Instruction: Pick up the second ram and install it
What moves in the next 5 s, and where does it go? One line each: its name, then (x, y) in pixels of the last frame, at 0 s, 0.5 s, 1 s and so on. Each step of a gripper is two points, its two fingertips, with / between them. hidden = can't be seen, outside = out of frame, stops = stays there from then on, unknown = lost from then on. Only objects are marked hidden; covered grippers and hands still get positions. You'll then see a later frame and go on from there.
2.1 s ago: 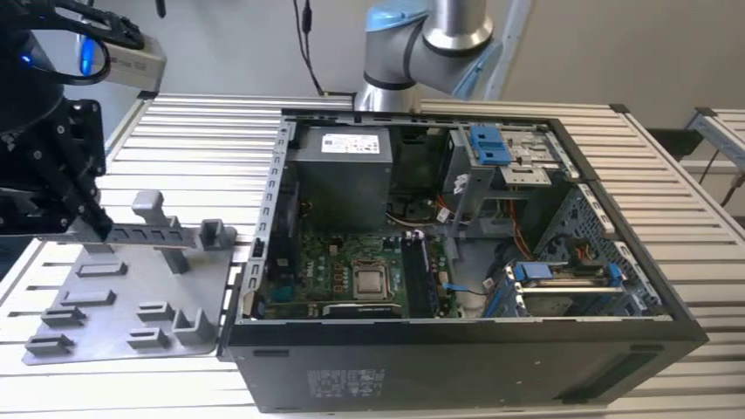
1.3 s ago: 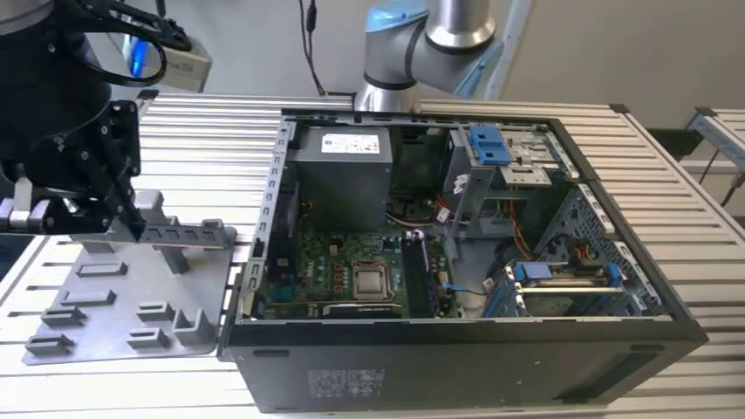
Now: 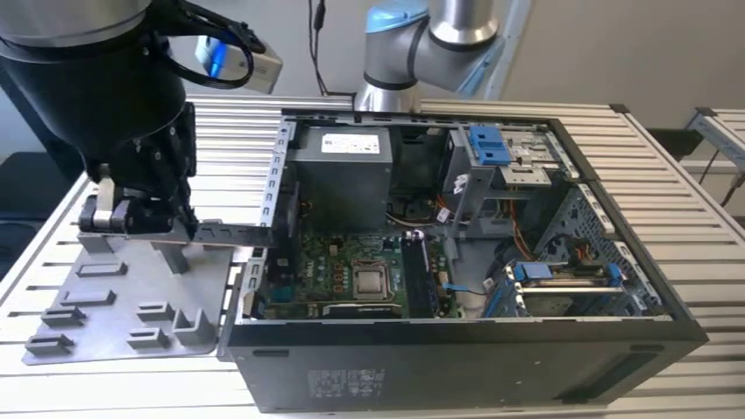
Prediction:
black RAM stick: (193, 234) (213, 234) (233, 234) (253, 234) (272, 234) (287, 233) (302, 233) (317, 232) (332, 232) (355, 231) (379, 231)
gripper: (184, 232)/(182, 236) (207, 232)/(205, 236) (229, 231)/(228, 235) (250, 231)/(249, 235) (260, 231)/(259, 235) (269, 231)/(268, 235) (284, 231)/(284, 235) (302, 231)/(302, 234) (321, 230)/(321, 234) (343, 230)/(343, 234) (367, 230)/(367, 234)

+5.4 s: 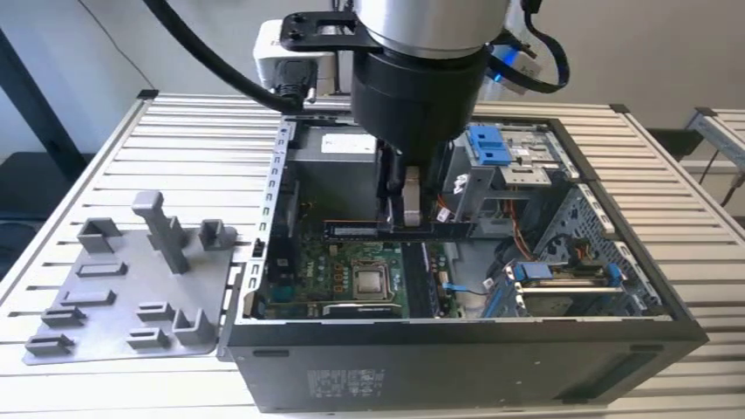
black RAM stick: (398, 230) (425, 230) (445, 230) (461, 230) (462, 230) (463, 229) (460, 222) (456, 212) (451, 197) (447, 183) (443, 170)
gripper: (387, 230)/(387, 233) (411, 229)/(412, 233) (435, 229)/(435, 233) (445, 229)/(446, 233) (448, 229)/(448, 233) (448, 229)/(448, 233) (446, 224)/(447, 227) (443, 210)/(443, 214) (439, 196)/(440, 200) (435, 181)/(435, 184) (431, 169)/(432, 172)

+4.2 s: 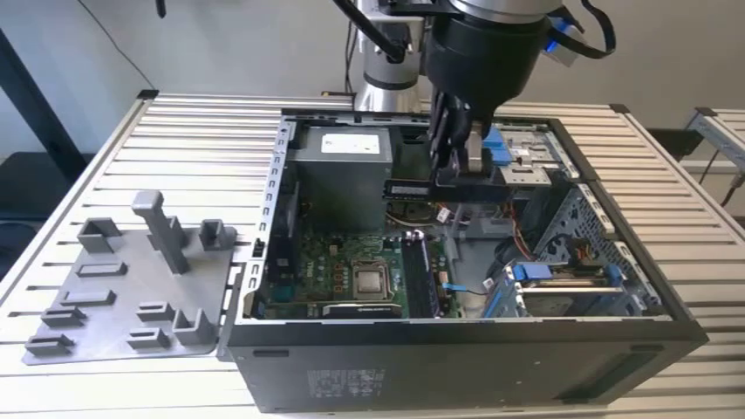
black RAM stick: (449, 191) (446, 178) (441, 168) (442, 163) (444, 160) (446, 156) stops
gripper: (437, 190)/(438, 194) (433, 176)/(434, 179) (431, 166)/(431, 169) (430, 162)/(430, 165) (433, 159)/(433, 161) (435, 155)/(435, 158) stops

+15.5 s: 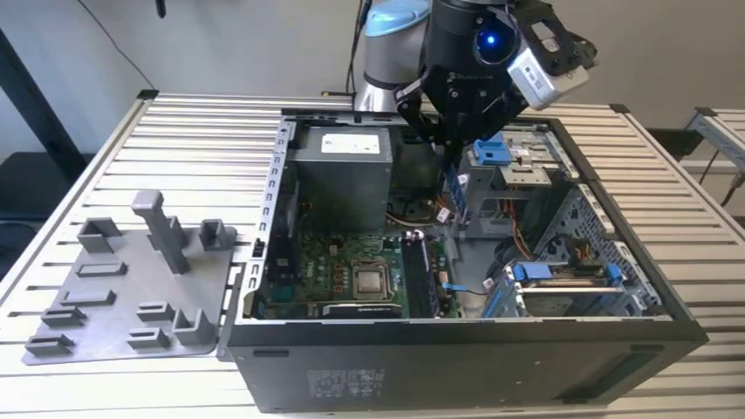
black RAM stick: (451, 173) (450, 176) (449, 179) (448, 181) (447, 184) (447, 186) (446, 187) (444, 191) (442, 194) (441, 200) (440, 204)
gripper: (450, 166)/(446, 166) (449, 168)/(446, 168) (449, 170)/(445, 171) (448, 175)/(444, 175) (447, 178)/(443, 178) (447, 180)/(443, 180) (447, 180)/(443, 180) (443, 183)/(439, 183) (441, 187)/(437, 187) (440, 192)/(436, 192) (438, 195)/(435, 195)

